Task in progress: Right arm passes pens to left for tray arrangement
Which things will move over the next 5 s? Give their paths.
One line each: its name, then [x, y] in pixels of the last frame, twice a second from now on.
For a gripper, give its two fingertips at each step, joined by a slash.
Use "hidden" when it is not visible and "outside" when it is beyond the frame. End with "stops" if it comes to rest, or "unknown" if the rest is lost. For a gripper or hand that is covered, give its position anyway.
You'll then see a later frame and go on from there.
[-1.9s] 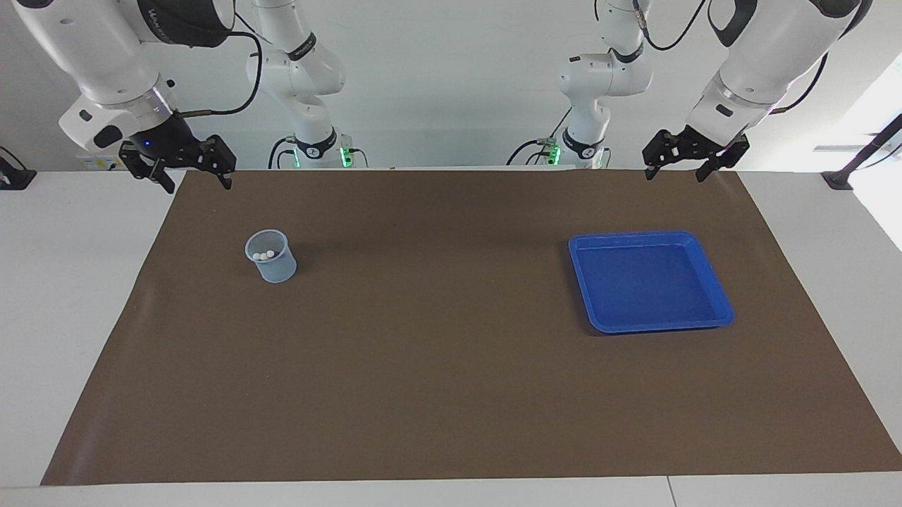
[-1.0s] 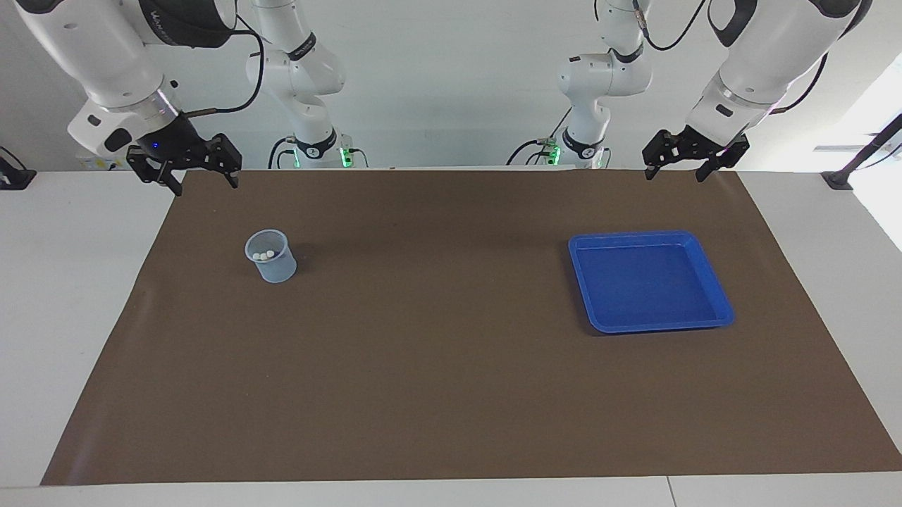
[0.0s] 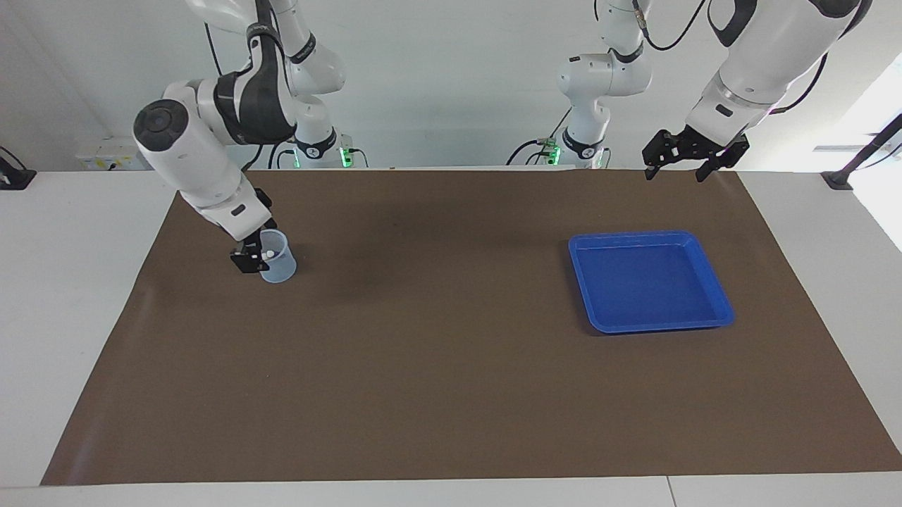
robot's right gripper: [264, 268]/[272, 229] [286, 271]/[284, 237] [282, 264]/[277, 231] [273, 265]/[269, 237] stops

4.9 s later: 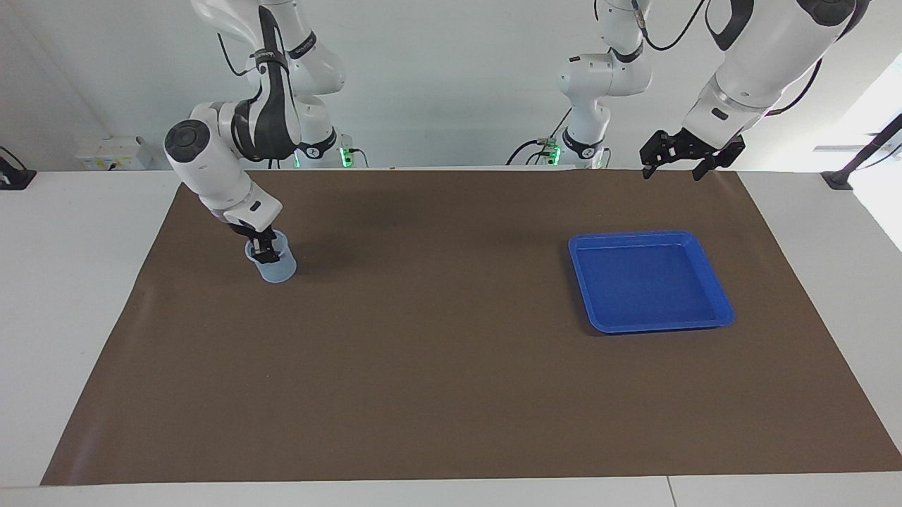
purple pen: hidden hidden hidden [272, 262] [273, 258] [269, 240] [267, 197] [328, 194] [386, 212] [433, 220] [461, 210]
robot's left gripper: [649, 174]/[695, 175] [649, 174]/[695, 175] [649, 174]/[695, 175] [649, 174]/[695, 175] [649, 174]/[695, 175] [648, 174]/[694, 175] [642, 174]/[686, 174] [609, 182]/[637, 168] [557, 190]/[563, 162] [537, 202]/[531, 166] [499, 212]/[495, 179]
robot's right gripper: [276, 261]/[273, 239] [275, 260]/[272, 240] [274, 259]/[272, 242] [272, 256]/[271, 246] [269, 252]/[268, 245] [255, 231]/[254, 225] [252, 189]/[255, 182] [312, 188]/[318, 181] [368, 201]/[374, 197] [415, 206]/[422, 203] [445, 195]/[451, 192]

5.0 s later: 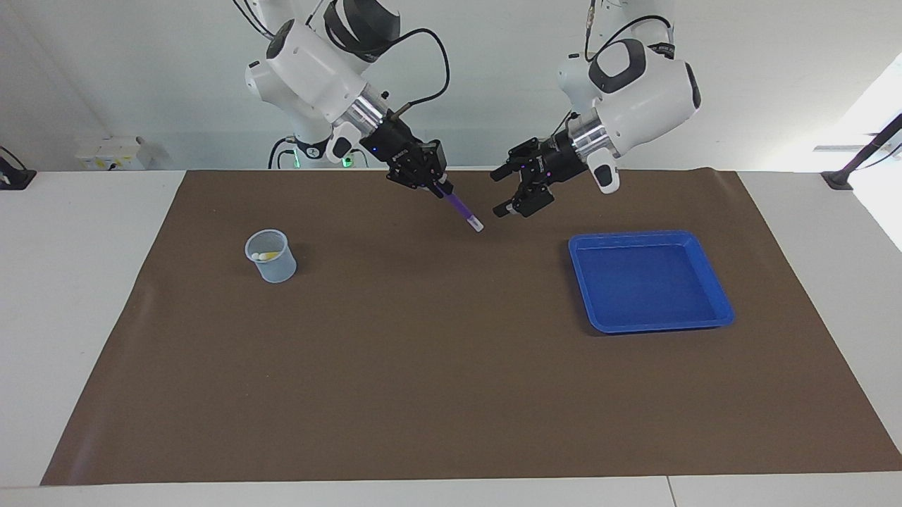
purple pen: [462, 210] [466, 207] [467, 207] [467, 207] [468, 206] [468, 205] [474, 207] [509, 222] [566, 244] [606, 261] [608, 267]
robot's left gripper: [497, 213]/[493, 180] [482, 222]/[476, 191] [466, 219]/[462, 191] [464, 217]/[462, 197] [463, 214]/[462, 203] [463, 211]/[463, 205] [475, 217]/[474, 211] [501, 233]/[501, 228] [566, 253]/[570, 250] [602, 267]/[609, 266] [602, 274]/[609, 273]
robot's right gripper: [446, 194]/[452, 191] [449, 192]/[456, 189] [450, 192]/[456, 189] [450, 192]/[456, 189] [450, 192]/[456, 189] [449, 192]/[456, 189] [440, 194]/[461, 185] [385, 199]/[421, 178] [307, 213]/[335, 180] [273, 250]/[279, 212] [269, 272]/[269, 236]

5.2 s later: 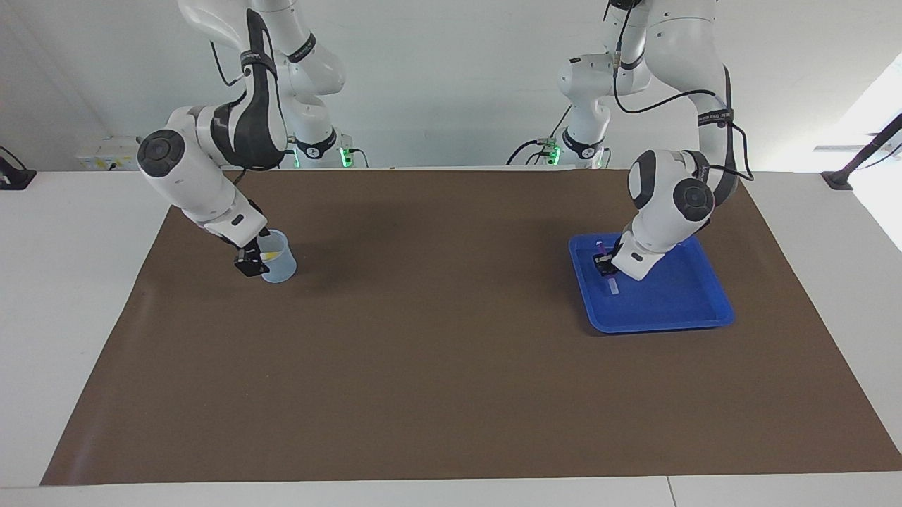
yellow pen: [269, 258] [269, 258] [269, 258] [269, 258] [272, 257] [275, 256] [267, 231] [296, 204] [376, 200] [437, 210] [464, 210]
robot's left gripper: [604, 275]/[611, 274] [605, 277]/[612, 276] [598, 277]/[619, 275] [594, 277]/[628, 272] [604, 257]/[639, 248] [577, 223]/[604, 206] [554, 195]/[572, 175] [551, 197]/[558, 173] [550, 207]/[546, 174] [517, 205]/[510, 169] [483, 221]/[474, 189]
robot's right gripper: [266, 271]/[266, 237] [262, 265]/[263, 238] [265, 264]/[265, 239] [265, 263]/[265, 240] [265, 264]/[266, 245] [264, 255]/[264, 248] [256, 235]/[257, 228] [273, 188]/[278, 180] [362, 191]/[369, 186] [424, 202]/[431, 199] [438, 199]/[446, 196]

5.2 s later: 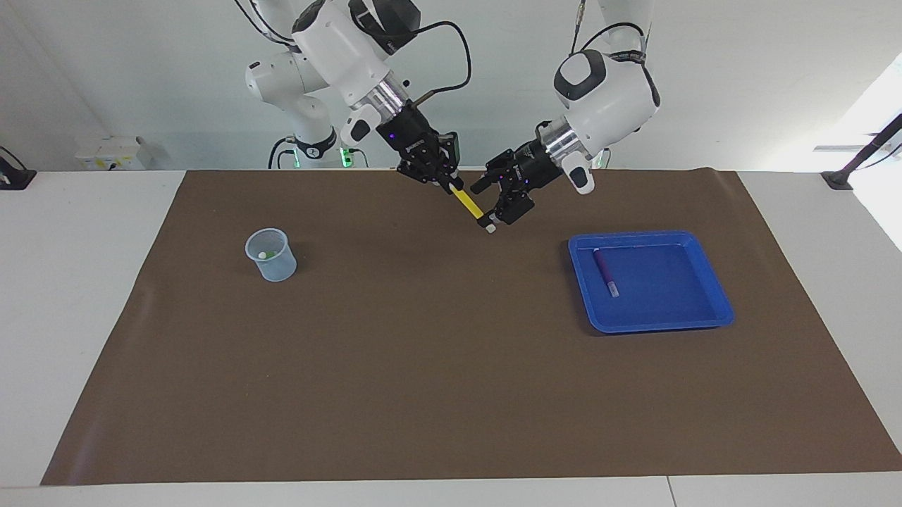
yellow pen: [472, 207] [474, 207] [472, 208] [471, 209] [473, 211] [489, 221] [534, 237] [594, 249] [636, 259] [643, 266] [638, 271]
robot's left gripper: [481, 224]/[474, 194] [479, 228]/[473, 199] [476, 226]/[473, 204] [471, 218]/[470, 212] [471, 218]/[471, 212] [484, 225]/[483, 220] [525, 244]/[526, 240] [602, 256]/[605, 253] [644, 263]/[650, 262] [642, 275]/[648, 274] [637, 275]/[643, 274]
robot's right gripper: [455, 191]/[462, 188] [456, 191]/[463, 188] [455, 192]/[462, 189] [452, 195]/[459, 192] [452, 195]/[460, 191] [409, 195]/[446, 184] [311, 202]/[354, 196] [250, 243]/[291, 237] [243, 258]/[274, 252] [250, 260]/[269, 256] [253, 261]/[270, 257]

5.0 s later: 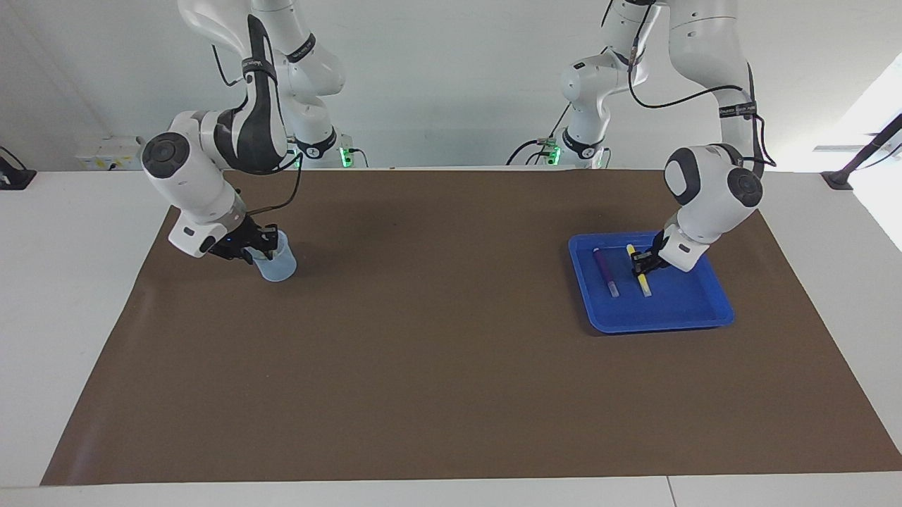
green pen: [269, 259] hidden [259, 228] [286, 216] [361, 204] [458, 205] [475, 199] stops
robot's left gripper: [637, 275]/[643, 274] [628, 275]/[654, 271] [628, 274]/[660, 270] [621, 260]/[653, 250] [579, 225]/[598, 202] [544, 212]/[539, 174] [503, 216]/[486, 179] [492, 211]/[475, 177] [491, 211]/[473, 179] [485, 214]/[467, 183] [481, 214]/[467, 189]
robot's right gripper: [253, 261]/[270, 257] [257, 261]/[267, 258] [256, 253]/[263, 251] [248, 211]/[257, 208] [345, 198]/[353, 197] [439, 200]/[445, 200] [452, 191]/[458, 190] stops

